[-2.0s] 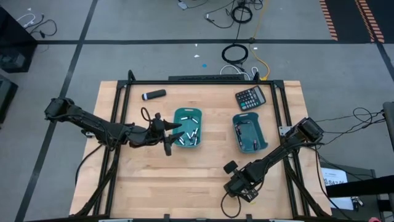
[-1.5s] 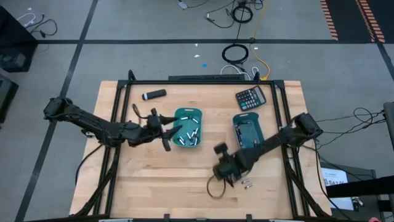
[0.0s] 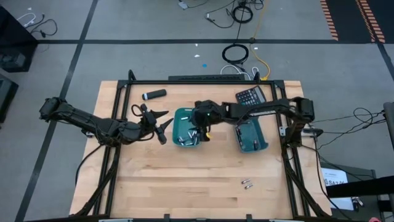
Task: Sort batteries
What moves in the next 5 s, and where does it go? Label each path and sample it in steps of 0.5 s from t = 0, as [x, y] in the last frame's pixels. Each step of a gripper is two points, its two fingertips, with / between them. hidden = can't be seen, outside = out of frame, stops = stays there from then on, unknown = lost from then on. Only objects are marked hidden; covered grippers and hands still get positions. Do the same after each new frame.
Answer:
robot's left gripper: [169, 111]/[174, 118] [170, 113]/[175, 119] [174, 119]/[177, 126] stops
robot's right gripper: [188, 129]/[188, 122] [207, 147]/[206, 139] [224, 168]/[224, 160] [234, 176]/[235, 168] [240, 186]/[240, 178] [247, 184]/[247, 177] [246, 184]/[245, 177] [244, 182]/[243, 175] stops

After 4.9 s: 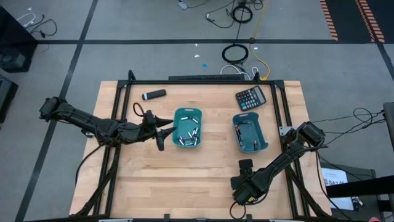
silver battery: hidden hidden hidden hidden hidden [198, 144] [185, 125] hidden [185, 137] stops
robot's left gripper: [174, 121]/[177, 127] [175, 119]/[177, 125] [172, 113]/[176, 119] [171, 110]/[175, 117] [171, 110]/[175, 116] [170, 108]/[175, 115] [171, 110]/[175, 117] [172, 112]/[176, 120] [164, 120]/[167, 128] stops
robot's right gripper: [244, 182]/[243, 175] [242, 180]/[242, 180] [235, 178]/[235, 178] [219, 171]/[219, 171] [216, 159]/[216, 159] [197, 144]/[197, 144] [184, 125]/[184, 123] [180, 128]/[181, 121] [204, 139]/[204, 131] [228, 160]/[227, 152] [228, 175]/[228, 167]

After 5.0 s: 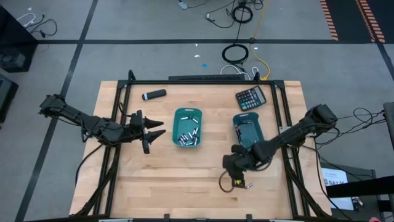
silver battery: [249, 186] hidden hidden hidden hidden hidden [204, 151] [193, 137] [182, 123] [180, 130] [180, 130]
robot's left gripper: [164, 123]/[166, 130] [165, 122]/[166, 129] [165, 122]/[166, 130] [165, 123]/[167, 131] [165, 124]/[167, 131] [165, 121]/[167, 129] [169, 117]/[172, 125] [170, 115]/[173, 123] [163, 112]/[167, 120] [162, 113]/[166, 121] [164, 116]/[168, 123]
robot's right gripper: [228, 175]/[228, 167] [242, 188]/[241, 179] [252, 186]/[249, 180] [248, 191]/[246, 185] [246, 186]/[246, 185] [231, 175]/[231, 175] [216, 156]/[216, 155] [193, 137]/[193, 137] [182, 123]/[182, 122] [184, 124]/[185, 114] [187, 128]/[187, 119]

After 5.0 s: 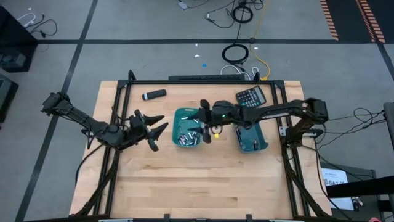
robot's left gripper: [164, 116]/[168, 123] [164, 113]/[168, 119] [154, 101]/[158, 107] [160, 111]/[164, 118] [159, 117]/[162, 124] [157, 121]/[159, 128] [155, 124]/[156, 131] [154, 128]/[154, 135] [150, 133]/[150, 141] [148, 123]/[149, 129] [145, 118]/[147, 123]
robot's right gripper: [187, 128]/[187, 119] [213, 133]/[210, 122] [235, 132]/[232, 121] [246, 130]/[244, 120] [247, 131]/[245, 121] [251, 127]/[250, 118] [256, 125]/[255, 116] [255, 126]/[254, 117] [254, 125]/[254, 116] [259, 117]/[260, 108] [258, 116]/[260, 106]

